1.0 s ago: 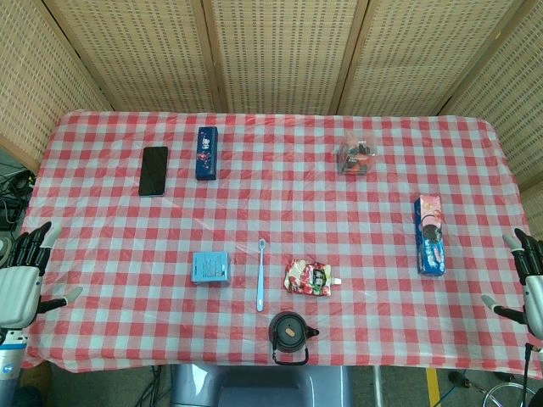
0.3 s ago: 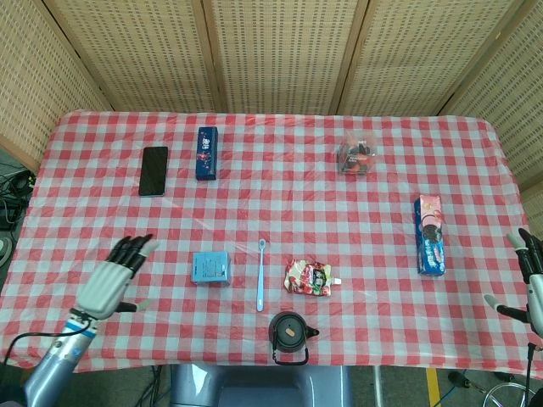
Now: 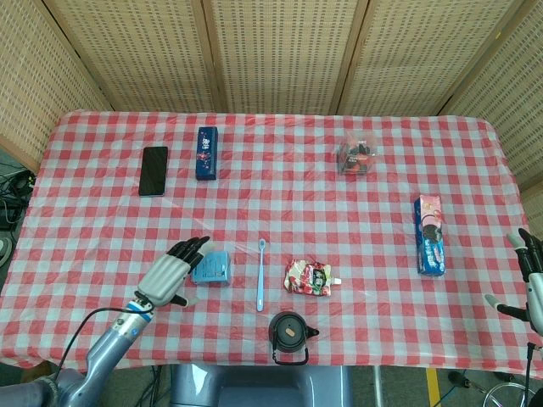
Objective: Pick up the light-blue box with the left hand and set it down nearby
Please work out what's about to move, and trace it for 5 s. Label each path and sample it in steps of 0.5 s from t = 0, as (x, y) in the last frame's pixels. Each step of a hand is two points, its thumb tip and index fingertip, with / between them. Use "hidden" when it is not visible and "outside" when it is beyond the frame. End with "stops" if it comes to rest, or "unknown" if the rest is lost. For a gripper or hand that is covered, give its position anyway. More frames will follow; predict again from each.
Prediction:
light-blue box: (211, 268) (210, 265) (193, 260) (207, 261) (215, 256) (215, 246) (216, 237) (216, 237) (215, 244) (217, 266) (221, 262)
left hand: (198, 299)/(216, 242) (216, 282)/(223, 244) (199, 276)/(206, 237) (213, 272)/(224, 239) (221, 263)/(234, 212) (210, 242)/(223, 185) (196, 254)/(212, 199) (210, 251)/(218, 217) (208, 259)/(216, 223) (208, 276)/(222, 245) (213, 261)/(228, 220)
right hand: (485, 296)/(507, 234) (486, 294)/(507, 233) (481, 294)/(499, 234) (478, 293)/(495, 233) (480, 293)/(496, 232) (478, 293)/(495, 232) (476, 294)/(492, 233) (479, 293)/(495, 233) (476, 294)/(491, 233) stops

